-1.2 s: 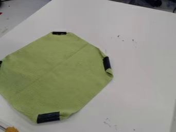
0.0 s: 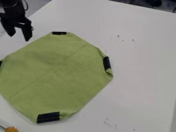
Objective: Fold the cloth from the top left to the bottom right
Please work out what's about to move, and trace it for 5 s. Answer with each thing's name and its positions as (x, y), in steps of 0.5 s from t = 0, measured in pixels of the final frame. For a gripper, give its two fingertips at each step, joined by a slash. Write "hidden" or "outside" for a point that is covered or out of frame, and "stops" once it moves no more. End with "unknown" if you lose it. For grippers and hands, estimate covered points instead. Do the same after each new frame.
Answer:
green cloth with black tape: (53, 75) (53, 75) (53, 75) (53, 75) (53, 75) (53, 75) (52, 74) (51, 75) (48, 78) (46, 81) (44, 84)
black robot gripper: (12, 36)/(27, 41) (24, 34)/(38, 39) (37, 32)/(50, 37) (48, 30)/(60, 35) (48, 32)/(60, 36) (48, 34)/(58, 37) (47, 37)/(52, 38) (39, 45)/(43, 45) (27, 56)/(31, 57) (16, 67)/(19, 68) (6, 74)/(10, 76)

